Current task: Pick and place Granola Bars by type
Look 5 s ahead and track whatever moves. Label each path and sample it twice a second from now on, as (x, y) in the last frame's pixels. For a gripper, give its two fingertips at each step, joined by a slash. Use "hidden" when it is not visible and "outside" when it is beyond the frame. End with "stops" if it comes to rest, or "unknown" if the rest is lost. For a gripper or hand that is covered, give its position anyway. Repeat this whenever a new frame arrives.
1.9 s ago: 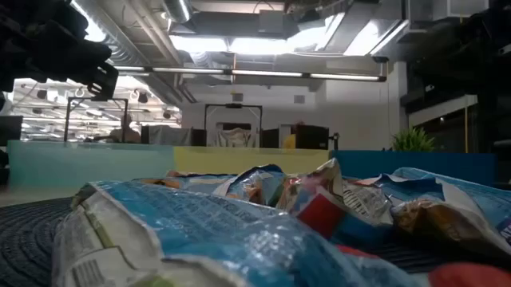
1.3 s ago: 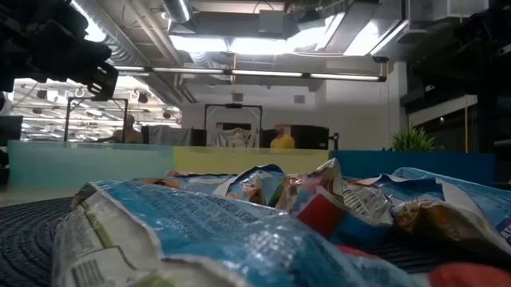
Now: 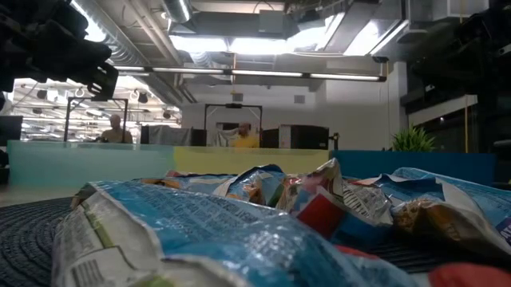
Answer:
robot's left gripper: (108, 52)/(107, 51) (108, 52)/(107, 51) (108, 52)/(107, 51) (108, 52)/(107, 51) (118, 58)/(117, 57) (146, 57)/(146, 56) (143, 40)/(143, 38) outside outside (187, 18)/(186, 16) (184, 23)/(183, 22)
robot's right gripper: (413, 68)/(412, 69) (413, 68)/(412, 69) (413, 68)/(412, 69) (413, 68)/(412, 69) (413, 68)/(412, 69) (413, 66)/(412, 67) (408, 43)/(406, 46) (387, 1)/(381, 13) outside (349, 24)/(342, 42) (350, 84)/(349, 116)

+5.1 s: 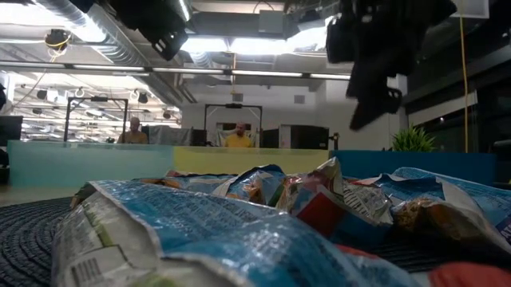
blue and white granola bar: hidden hidden hidden hidden hidden hidden hidden hidden (360, 14) (383, 47) (397, 94)
robot's left gripper: (182, 26)/(181, 24) (181, 26)/(180, 24) (171, 14)/(169, 12) (168, 11)/(167, 9) (173, 5)/(171, 3) (173, 5)/(171, 3) (173, 5)/(171, 3) (173, 5)/(171, 3) (173, 5)/(171, 3) (195, 13)/(194, 12) outside
robot's right gripper: (349, 101)/(353, 132) (353, 169)/(371, 187) (338, 138)/(354, 154) (355, 162)/(367, 167) (363, 202)/(374, 199) (365, 202)/(373, 200) (342, 143)/(344, 144) (328, 49)/(330, 51) (366, 25)/(367, 28) (391, 59)/(392, 61) (406, 101)/(406, 102)

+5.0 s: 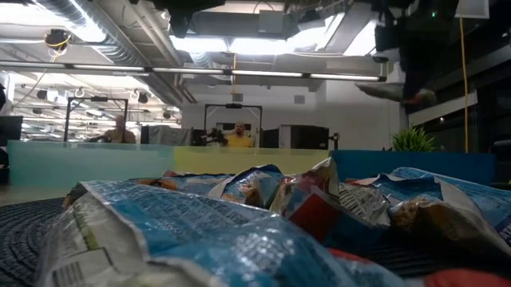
blue and white granola bar: (397, 94) (403, 136) hidden hidden hidden hidden hidden hidden hidden hidden hidden
blue granola bar with red end: (197, 179) (197, 179) (197, 179) (197, 179) (197, 179) (197, 179) (197, 180) (197, 180) (197, 181) (216, 160) (239, 134)
robot's left gripper: outside (226, 5)/(226, 3) (226, 7)/(226, 6) (225, 5)/(225, 3) (221, 8)/(221, 7) (211, 35)/(211, 33) (191, 83)/(190, 80) (183, 154)/(184, 137) (186, 189)/(193, 174) (184, 192)/(190, 185) (216, 153)/(218, 150)
robot's right gripper: (406, 101)/(406, 102) (412, 142)/(412, 143) (405, 168)/(405, 169) (397, 178)/(397, 179) (392, 165)/(394, 166) (356, 120)/(357, 121) (340, 92)/(341, 93) stops

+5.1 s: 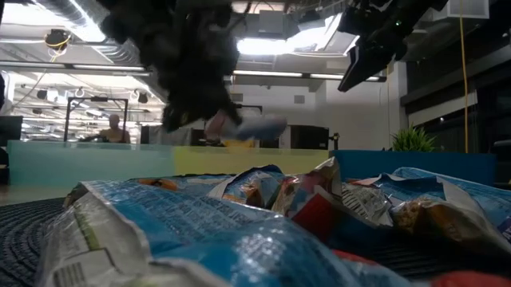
blue granola bar with red end: (245, 128) (250, 70) (272, 28) (275, 15) (276, 14) (287, 14) (307, 14) (328, 14) (362, 44) (388, 83) (401, 117)
robot's left gripper: (235, 125)/(236, 122) (243, 70)/(244, 69) (255, 37)/(256, 36) (258, 25)/(259, 24) (258, 28)/(258, 27) (260, 24)/(261, 22) (240, 25)/(243, 20) stops
robot's right gripper: (342, 89)/(339, 90) (327, 60)/(322, 66) (294, 7)/(292, 19) outside/(280, 18) outside/(280, 13) (280, 4)/(280, 10) outside outside (373, 3)/(372, 8) (377, 52)/(377, 55) (386, 93)/(386, 95)

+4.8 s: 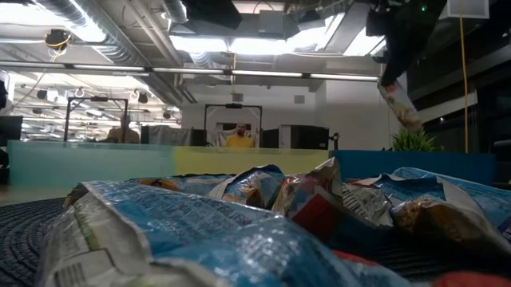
blue granola bar with red end: (400, 106) (402, 130) (383, 155) hidden hidden hidden hidden hidden hidden hidden hidden
robot's left gripper: (237, 26)/(240, 21) (237, 26)/(240, 21) (237, 26)/(240, 21) (237, 26)/(240, 21) (237, 27)/(240, 21) (232, 33)/(234, 28) (222, 38)/(222, 28) (197, 51)/(193, 37) (192, 102)/(197, 89) (178, 156)/(184, 145) (167, 195)/(170, 195)
robot's right gripper: (383, 86)/(382, 88) (379, 114)/(377, 116) (359, 136)/(358, 137) (346, 160)/(345, 161) (347, 163)/(345, 164) (353, 159)/(352, 162) (344, 97)/(344, 100) (337, 42)/(334, 46) (330, 33)/(325, 35) (328, 27)/(322, 32) (327, 25)/(322, 32)

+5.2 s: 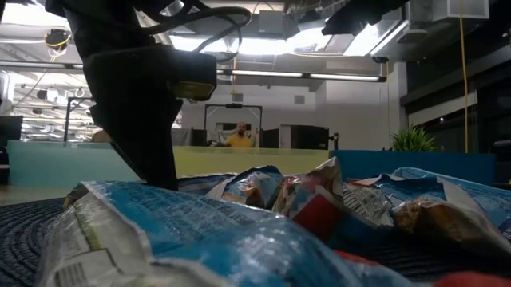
blue granola bar with orange end: (192, 187) (195, 168) (216, 70) (247, 8) (251, 13) (250, 37) (248, 75) (246, 118) (244, 152) hidden hidden
robot's left gripper: (165, 198)/(169, 198) (158, 194)/(158, 193) (206, 70)/(207, 68) outside (253, 11)/(254, 10) (256, 36)/(257, 36) (262, 111)/(262, 111) (267, 126)/(267, 125) (256, 157)/(256, 157) (253, 165)/(254, 164) (253, 164)/(257, 163)

